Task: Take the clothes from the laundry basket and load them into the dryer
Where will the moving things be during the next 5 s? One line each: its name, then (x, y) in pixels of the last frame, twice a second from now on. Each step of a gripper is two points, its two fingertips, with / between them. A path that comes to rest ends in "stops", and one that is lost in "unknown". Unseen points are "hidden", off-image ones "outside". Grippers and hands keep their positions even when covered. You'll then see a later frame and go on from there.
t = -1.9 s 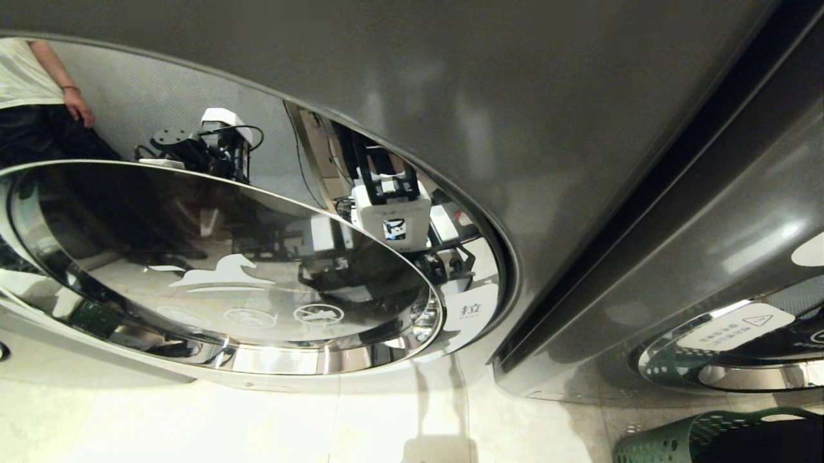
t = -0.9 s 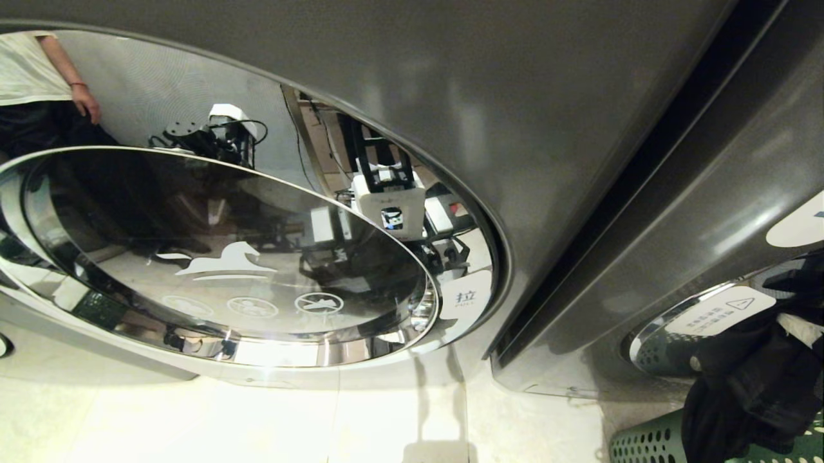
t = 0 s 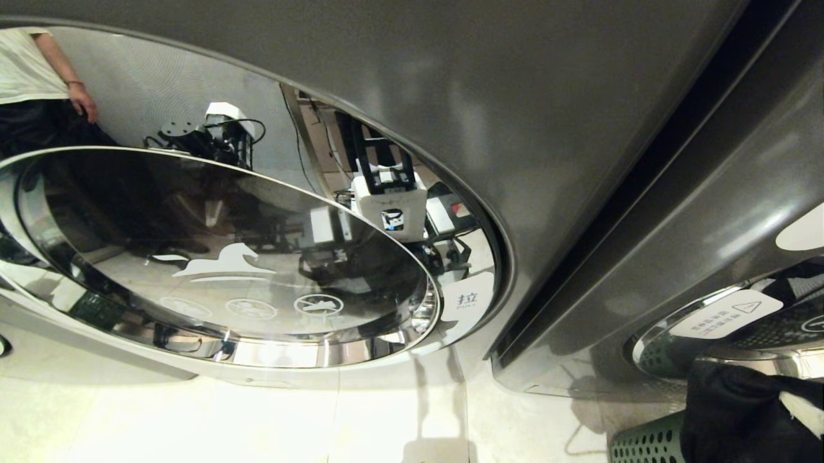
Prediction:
black drawstring pants: (756, 418) (745, 447) (744, 449) (744, 449) (743, 449) (739, 451) (732, 456) hidden hidden hidden hidden

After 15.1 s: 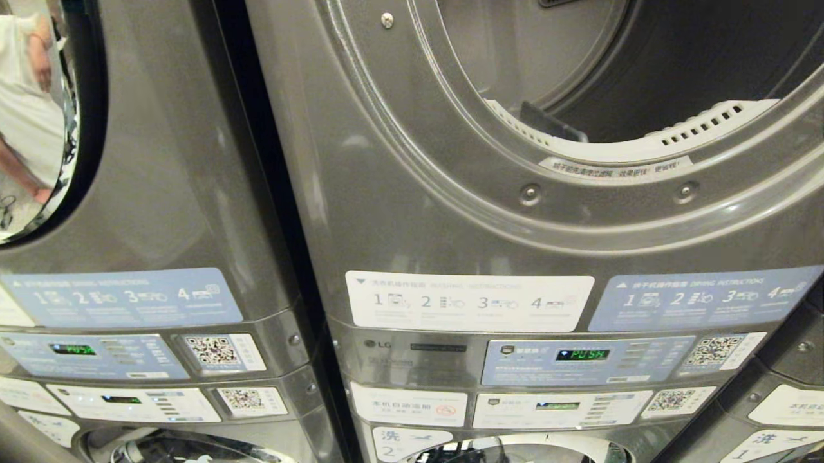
black drawstring pants: hidden hidden hidden hidden hidden hidden (731, 326) (691, 256) (651, 186) (640, 170) (639, 168)

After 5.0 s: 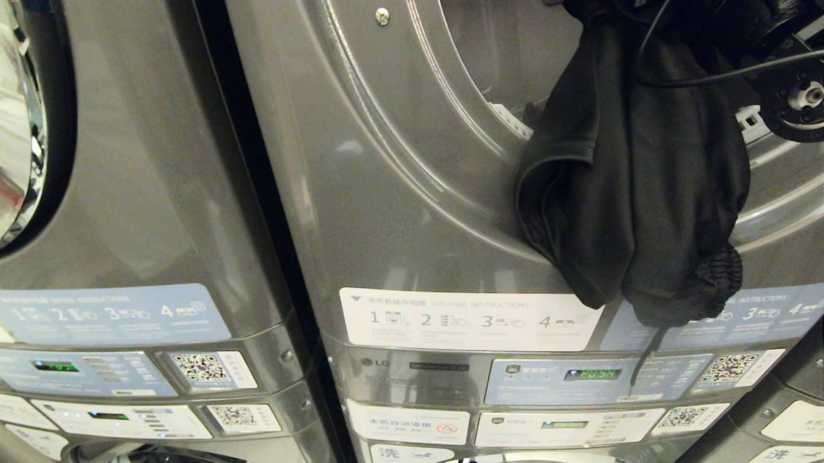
black drawstring pants: (639, 168) (640, 176) (639, 191) (639, 203) stops
right gripper: (588, 4)/(597, 1) (584, 20)/(593, 15) (579, 38)/(596, 33) (572, 46)/(599, 41) outside outside (785, 192)/(811, 180) (737, 285)/(800, 236) (668, 277)/(741, 234) (639, 271)/(720, 232) (641, 266)/(714, 235)

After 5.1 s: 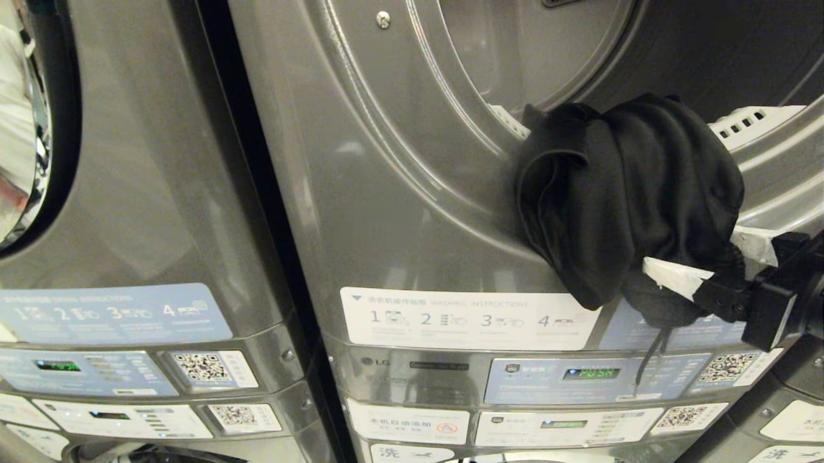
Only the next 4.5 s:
black drawstring pants: (633, 206) (641, 197) (643, 151) (647, 122) (650, 102) (650, 98) (645, 98) (628, 104) (622, 113) (594, 129)
right gripper: (642, 265)/(712, 237) (669, 240)/(688, 228) (669, 74)/(682, 66) (640, 29)/(651, 22) (615, 10)/(626, 5) (615, 7)/(626, 3) (603, 7)/(616, 3) (578, 8)/(598, 6) (600, 40)/(630, 34) (620, 20)/(651, 15)

